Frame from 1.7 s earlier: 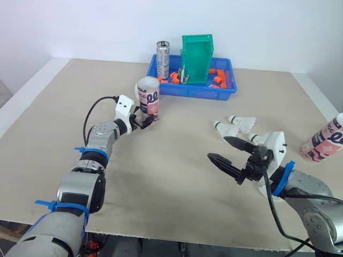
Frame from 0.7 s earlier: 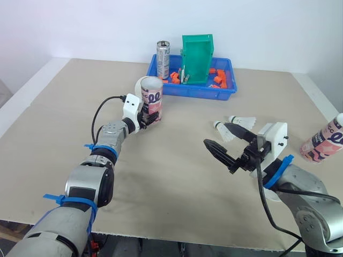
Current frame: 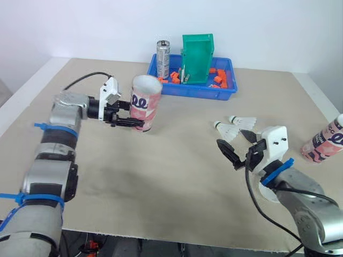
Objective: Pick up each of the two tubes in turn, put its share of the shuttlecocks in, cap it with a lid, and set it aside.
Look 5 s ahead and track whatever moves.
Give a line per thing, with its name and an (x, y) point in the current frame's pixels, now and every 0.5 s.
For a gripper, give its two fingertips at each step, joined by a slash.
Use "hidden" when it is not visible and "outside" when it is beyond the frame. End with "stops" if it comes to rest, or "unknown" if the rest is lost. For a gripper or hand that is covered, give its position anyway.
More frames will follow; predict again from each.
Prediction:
pink printed tube: (145, 103) (138, 138) (138, 150) (141, 150) (146, 151) (147, 152) (149, 153) stops
white shuttlecock: (226, 130) (226, 130) (225, 128) (212, 124) (182, 147) (172, 148) (161, 150) (153, 151) stops
white shuttlecock: hidden (264, 143) (264, 143) (264, 143) hidden hidden hidden (264, 143) (265, 143) (260, 137) (221, 124)
left gripper: (144, 124)/(141, 107) (129, 154)/(135, 136) (127, 163)/(135, 144) (129, 164)/(136, 145) (133, 165)/(140, 146) (135, 166)/(141, 147) (136, 168)/(142, 148) stops
right gripper: (217, 140)/(240, 130) (212, 141)/(233, 134) (209, 131)/(226, 130) (205, 129)/(213, 127) (190, 157)/(195, 149) (217, 155)/(225, 147) (244, 153)/(255, 144) (264, 152)/(279, 143) (257, 154)/(275, 147) (253, 146)/(263, 143) (224, 136)/(229, 132)

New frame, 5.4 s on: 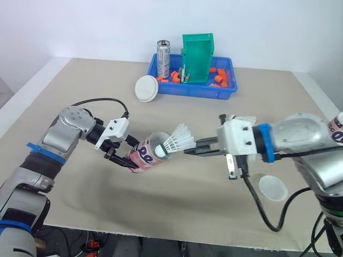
white shuttlecock: (175, 142) (157, 148) (156, 149) (155, 149) (155, 149) (155, 150) hidden hidden hidden hidden hidden
white shuttlecock: (243, 123) hidden (243, 123) (243, 123) (236, 117) (216, 111) (187, 129) (159, 147) (159, 147) (159, 147) (154, 149)
right gripper: (184, 152)/(187, 146) (178, 153)/(176, 126) (221, 136)/(230, 122) (235, 131)/(248, 125) (230, 125)/(239, 121) (218, 122)/(221, 117) (199, 142)/(197, 127) (180, 162)/(173, 137) (172, 155)/(168, 143) (156, 147)/(155, 143) (151, 149)/(150, 146)

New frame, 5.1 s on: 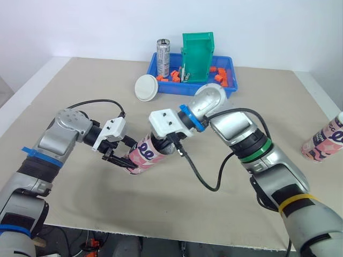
pink printed tube: (149, 152) (155, 148) (190, 147) (195, 159) stops
white shuttlecock: (153, 149) (160, 143) (192, 139) (197, 152) (193, 153) (193, 152) (193, 152) (194, 152) (194, 152) hidden hidden
translucent plastic lid: hidden (272, 187) (272, 187) (270, 183) (271, 184) (249, 169) (210, 143) (196, 140) (197, 143) (199, 147) (198, 145)
left gripper: (138, 167)/(143, 147) (145, 166)/(147, 144) (183, 168)/(181, 147) (189, 178)/(187, 157) stops
right gripper: (150, 149)/(148, 146) (194, 126)/(192, 122) (263, 162)/(262, 142) (269, 177)/(267, 159) (268, 178)/(267, 169) (242, 158)/(242, 155) (201, 132)/(200, 128) (187, 129)/(185, 125) (188, 132)/(186, 129) (189, 138)/(186, 135) (187, 135)/(185, 131)

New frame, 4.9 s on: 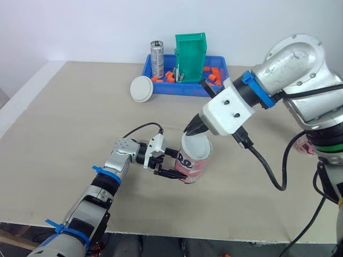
right gripper: (186, 135)/(184, 132) (191, 134)/(189, 131) (192, 132)/(190, 129) (191, 135)/(189, 132) (192, 130)/(190, 127) (191, 134)/(189, 131) (192, 135)/(190, 132) (192, 136)/(189, 133) (193, 150)/(173, 124) (198, 122)/(188, 99) (195, 130)/(188, 116)

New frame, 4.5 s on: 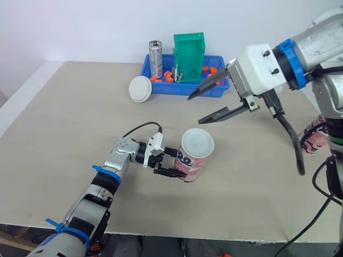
pink printed tube: (193, 156) (192, 156) (192, 156) (191, 156) (191, 157) (191, 157) (191, 158) (191, 157) (213, 148) (269, 133) (291, 132)
translucent plastic lid: (198, 142) (196, 143) (195, 143) (194, 144) (194, 144) (193, 145) (193, 147) (194, 147) (219, 135) (282, 118) (307, 117)
left gripper: (187, 175)/(185, 154) (187, 175)/(185, 154) (186, 175)/(185, 154) (185, 176)/(185, 154) (185, 177)/(185, 153) (170, 174)/(173, 150) (149, 169)/(153, 143) (140, 167)/(142, 139) (157, 158)/(156, 131) (195, 137)/(189, 113) (202, 134)/(196, 111)
right gripper: (198, 122)/(188, 99) (195, 130)/(188, 116) (192, 139)/(188, 132) (200, 145)/(198, 133) (216, 150)/(214, 125) (215, 163)/(216, 134) (199, 175)/(203, 147) (181, 173)/(191, 149) (198, 160)/(212, 143) (250, 138)/(271, 127) (271, 134)/(292, 125)

